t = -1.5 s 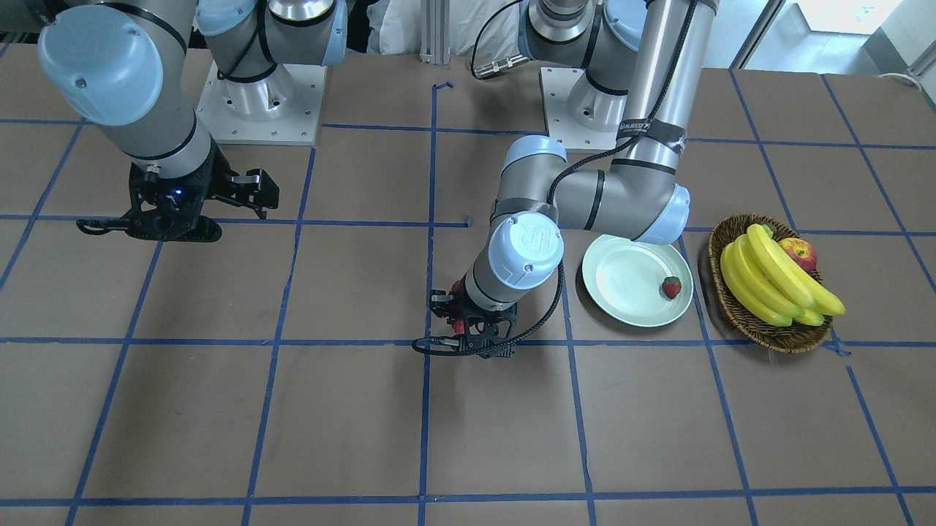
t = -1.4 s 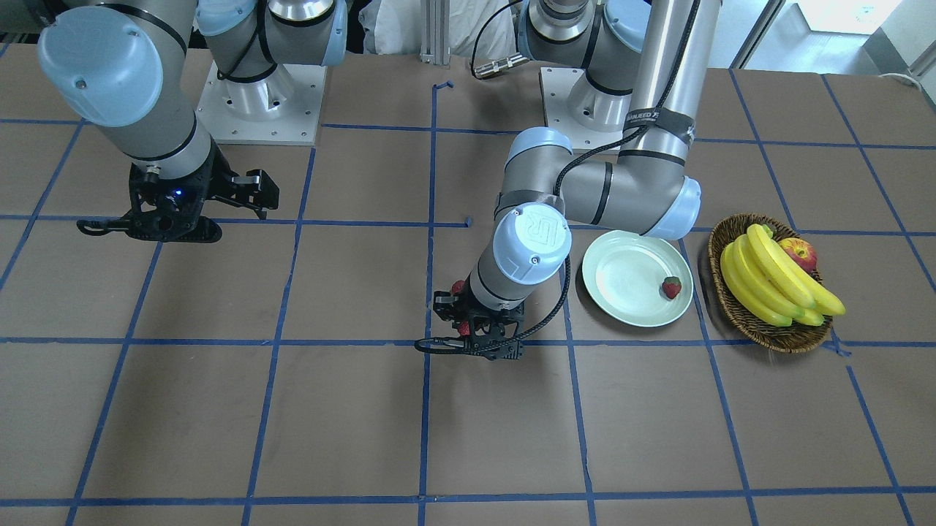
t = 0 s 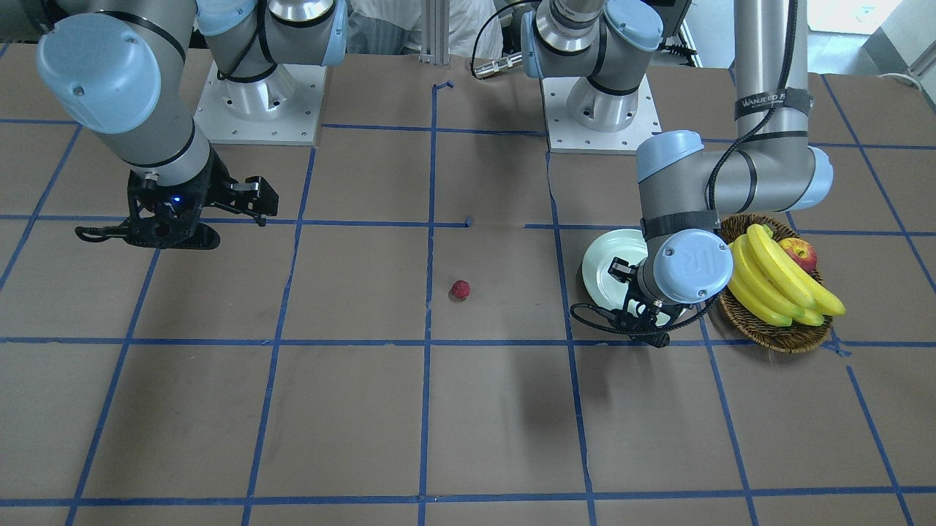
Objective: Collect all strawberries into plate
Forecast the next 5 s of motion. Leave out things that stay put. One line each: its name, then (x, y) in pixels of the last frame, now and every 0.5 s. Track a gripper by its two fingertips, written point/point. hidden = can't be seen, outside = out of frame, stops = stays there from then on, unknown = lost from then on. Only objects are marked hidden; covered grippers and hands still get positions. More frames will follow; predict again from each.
strawberry: (461, 289) (461, 289) (461, 289) (461, 289) hidden hidden hidden hidden hidden hidden (643, 308)
robot's left gripper: (649, 295)/(632, 288) (662, 301)/(622, 283) (610, 309)/(557, 294) (516, 304)/(464, 294) (486, 299)/(438, 290) (480, 302)/(437, 294) (467, 298)/(450, 295) (486, 301)/(469, 298) (577, 304)/(560, 298) (637, 299)/(621, 292) (653, 301)/(616, 284)

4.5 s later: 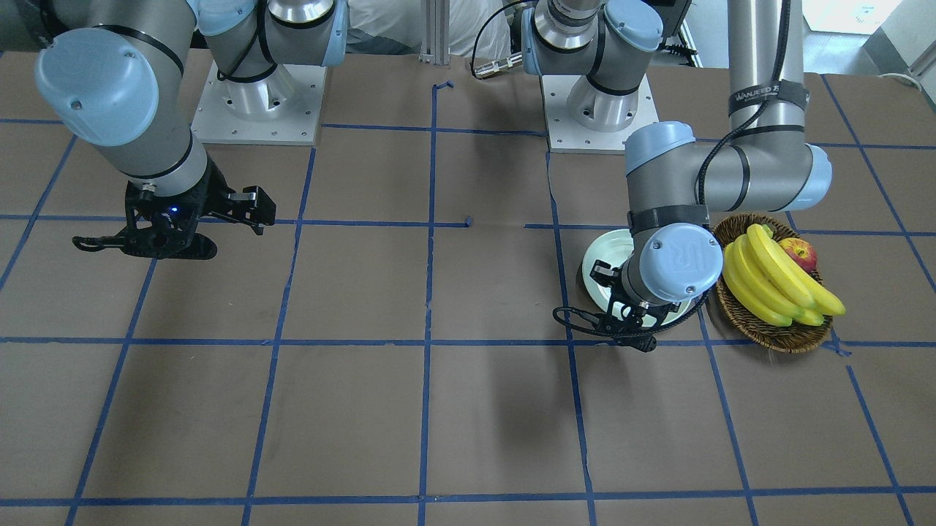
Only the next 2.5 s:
robot's left gripper: (635, 300)/(619, 293) (651, 300)/(617, 285) (660, 303)/(606, 286) (650, 275)/(585, 273) (643, 205)/(573, 201) (643, 165)/(574, 160)
robot's right gripper: (259, 230)/(193, 227) (258, 231)/(192, 228) (256, 225)/(189, 221) (249, 184)/(178, 177) (260, 180)/(187, 175) (260, 193)/(188, 189)

